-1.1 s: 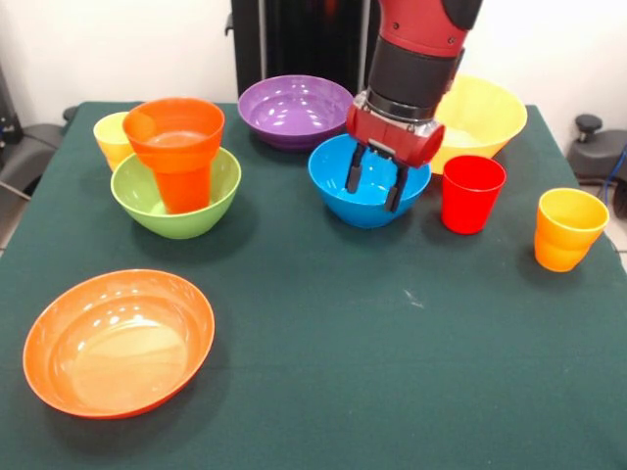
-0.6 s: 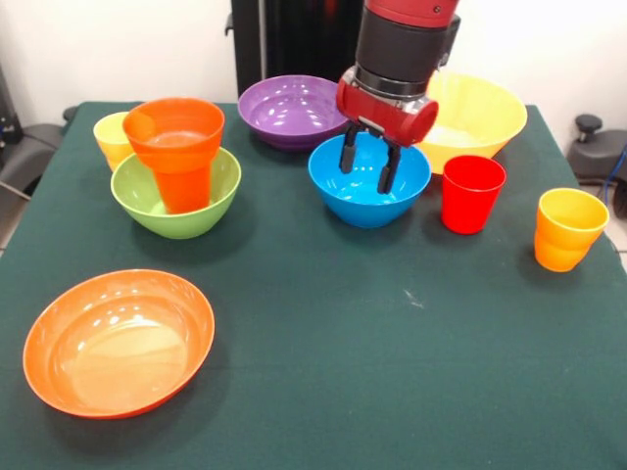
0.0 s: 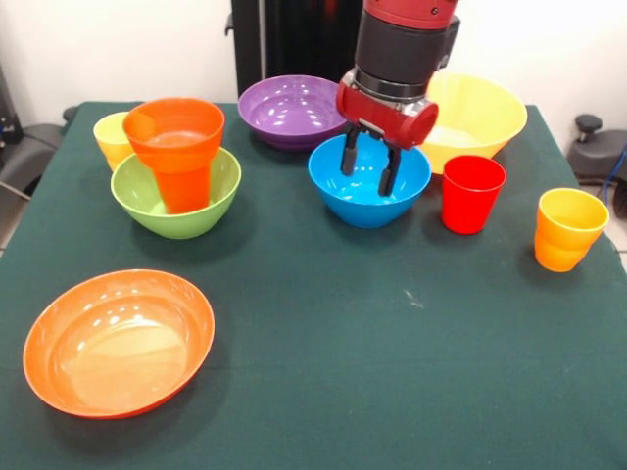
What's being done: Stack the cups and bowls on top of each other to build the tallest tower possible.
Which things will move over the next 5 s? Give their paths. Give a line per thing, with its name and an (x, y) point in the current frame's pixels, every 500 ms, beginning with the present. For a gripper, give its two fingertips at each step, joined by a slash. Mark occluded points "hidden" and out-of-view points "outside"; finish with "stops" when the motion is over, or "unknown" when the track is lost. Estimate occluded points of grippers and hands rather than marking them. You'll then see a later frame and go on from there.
blue bowl: (369, 180) (369, 180) (369, 180) (369, 180) (365, 180) (329, 175) (330, 166) (340, 133) (333, 80) (273, 26) (225, 0)
gripper: (379, 193)/(351, 177) (381, 202)/(352, 187) (388, 213)/(358, 198) (402, 215)/(373, 200) (398, 218)/(369, 203) (379, 211)/(378, 211) (373, 203)/(371, 203) (378, 150)/(378, 150) (383, 88)/(383, 88) outside outside

